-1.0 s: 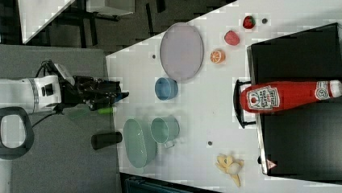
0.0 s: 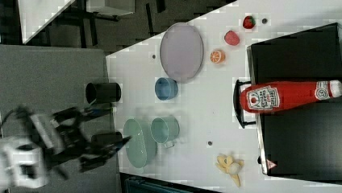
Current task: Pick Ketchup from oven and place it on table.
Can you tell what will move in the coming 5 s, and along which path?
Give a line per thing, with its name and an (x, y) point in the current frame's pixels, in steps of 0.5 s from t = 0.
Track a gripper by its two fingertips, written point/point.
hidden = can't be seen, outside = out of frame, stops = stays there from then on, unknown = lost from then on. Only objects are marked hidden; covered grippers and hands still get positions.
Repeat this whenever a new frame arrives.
red plush ketchup bottle: (286, 95) (286, 95) (286, 95) (286, 95) (290, 97) (293, 94) (261, 85) (180, 76) (144, 79) (159, 92) (183, 98)
robot gripper: (114, 110)/(131, 138) (178, 99)/(195, 132) (210, 92)/(221, 125) (242, 86)/(247, 118) (257, 88)/(260, 113) (261, 90)/(264, 109) (232, 85)/(238, 103) (160, 82)/(173, 98) (131, 87)/(146, 100) (149, 100)/(161, 109) (172, 104)/(183, 113)

